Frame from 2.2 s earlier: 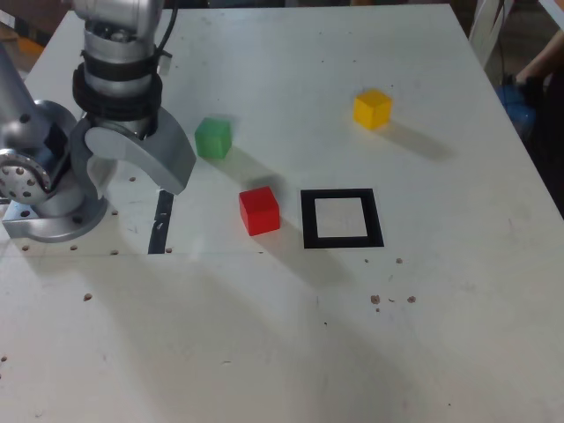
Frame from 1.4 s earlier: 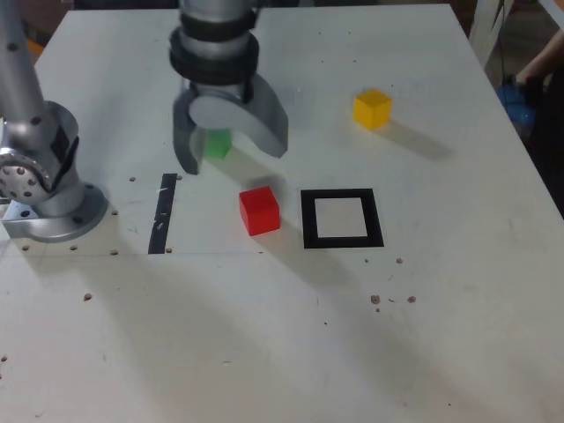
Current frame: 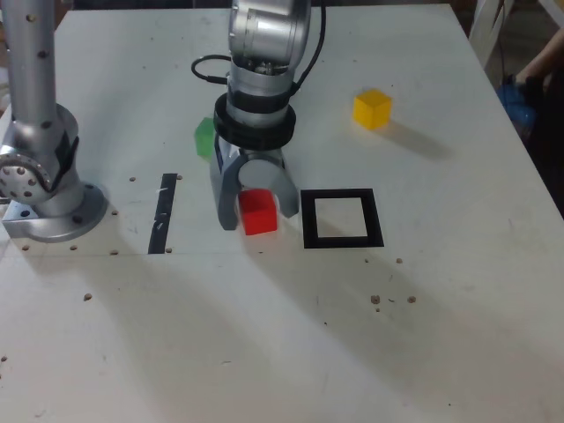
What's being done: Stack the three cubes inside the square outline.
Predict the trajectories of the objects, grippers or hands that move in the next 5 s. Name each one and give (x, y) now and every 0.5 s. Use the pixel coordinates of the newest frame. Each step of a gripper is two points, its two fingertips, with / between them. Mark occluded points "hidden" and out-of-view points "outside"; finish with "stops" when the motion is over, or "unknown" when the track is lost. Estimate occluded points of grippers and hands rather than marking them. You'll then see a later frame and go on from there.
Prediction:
red cube: (258, 211) (258, 212) (316, 195) (332, 190) (335, 202) (341, 205) (341, 211) stops
gripper: (278, 218)/(235, 219) (262, 222)/(241, 223) (329, 205)/(306, 203) (339, 202)/(317, 200) (342, 211)/(318, 208) (380, 219)/(320, 211) (382, 204)/(308, 194) (376, 66)/(305, 67) (402, 107)/(342, 82) (397, 126)/(344, 92) (369, 115)/(350, 104)

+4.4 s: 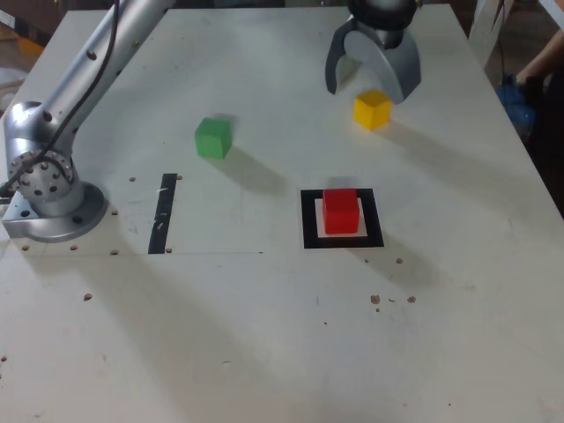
yellow cube: (373, 109) (372, 109) (372, 109) hidden hidden (361, 108) (361, 108) (361, 108) (361, 108) (360, 108) (354, 108)
gripper: (401, 121)/(347, 88) (376, 123)/(350, 107) (358, 116)/(348, 110) (350, 90)/(340, 84) (338, 99)/(327, 95) (358, 149)/(310, 130) (368, 124)/(301, 89) (384, 106)/(323, 82) (389, 120)/(333, 97) (377, 127)/(337, 108) (367, 130)/(339, 115)

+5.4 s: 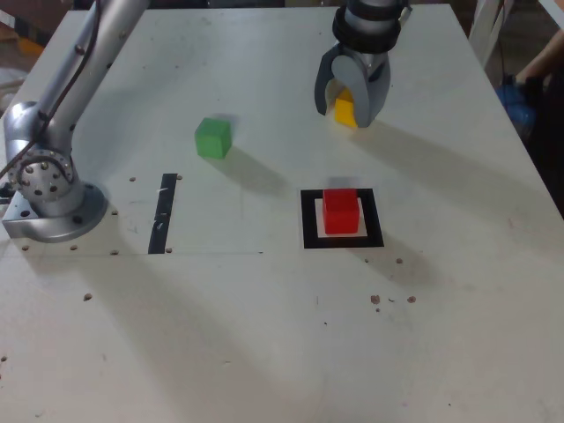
yellow cube: (351, 108) (355, 93) (348, 118) (338, 167) (334, 179) (338, 183) (343, 187) stops
gripper: (359, 124)/(340, 114) (362, 106)/(345, 98) (352, 158)/(330, 149) (338, 187)/(315, 185) (340, 195)/(318, 194) (343, 197)/(321, 196) (350, 201)/(328, 200) (384, 206)/(326, 201) (400, 200)/(321, 192) (342, 107)/(262, 95) (264, 123)/(195, 100)

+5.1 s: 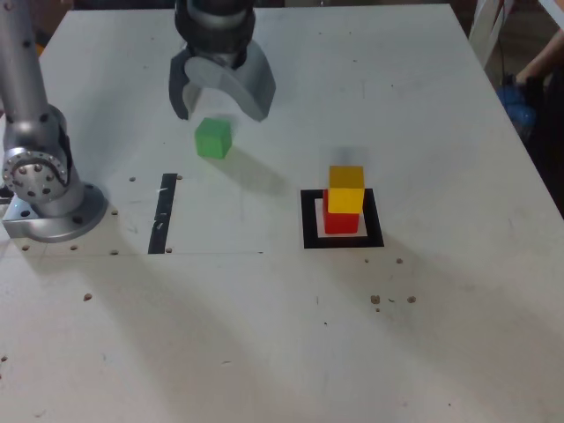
green cube: (213, 138) (213, 138) (213, 138) (214, 138) (211, 132) (222, 105) (290, 127) (336, 152) (341, 156) stops
gripper: (262, 131)/(195, 107) (257, 146)/(193, 125) (240, 155)/(196, 137) (221, 154)/(199, 145) (206, 141)/(198, 137) (221, 104)/(212, 101) (283, 130)/(273, 127) (345, 157)/(334, 154) (337, 167)/(328, 164) (342, 169)/(327, 164) (388, 177)/(326, 158)

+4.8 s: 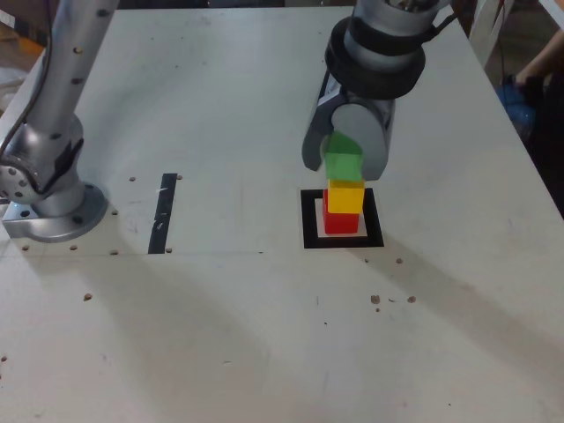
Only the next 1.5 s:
gripper: (369, 173)/(328, 160) (387, 177)/(321, 156) (370, 134)/(283, 112) (268, 126)/(183, 113)

